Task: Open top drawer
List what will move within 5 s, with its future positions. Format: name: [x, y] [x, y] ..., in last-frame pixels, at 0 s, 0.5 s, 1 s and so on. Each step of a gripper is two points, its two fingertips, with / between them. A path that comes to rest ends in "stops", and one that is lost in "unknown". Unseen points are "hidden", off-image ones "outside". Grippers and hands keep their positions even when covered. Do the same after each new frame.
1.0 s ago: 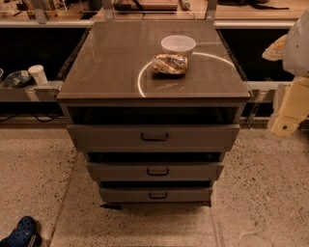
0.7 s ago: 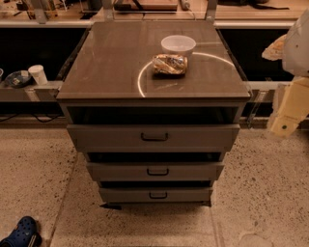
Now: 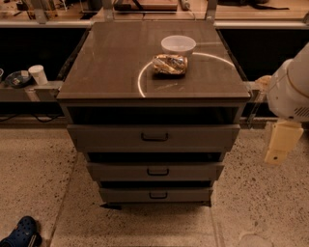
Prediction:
gray top drawer with black handle: [154, 129] [154, 129] [154, 129] [154, 129] [154, 129] [154, 129] [154, 129] [154, 130] [154, 134] [153, 145] [152, 151]
robot gripper with yellow fingers: [256, 82]/[271, 164] [244, 96]/[266, 173] [233, 103]/[256, 176] [214, 120]/[239, 185] [199, 128]/[221, 187] [194, 123]/[211, 177] [192, 120]/[206, 166] [193, 123]/[206, 160] [200, 131]/[212, 158] [213, 151]/[228, 176] [221, 162]/[247, 195]

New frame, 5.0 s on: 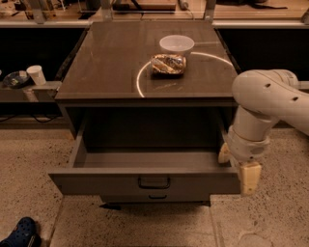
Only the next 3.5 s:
gray top drawer with black handle: [152, 151] [153, 151] [153, 151] [153, 151] [153, 151] [153, 156] [154, 162] [154, 165]
robot gripper with yellow fingers: [221, 162]/[247, 195] [220, 159]/[263, 202] [215, 154]/[267, 203] [206, 156]/[250, 205] [202, 165]/[236, 211] [205, 175]/[225, 202] [211, 180]/[232, 204] [214, 179]/[241, 209]

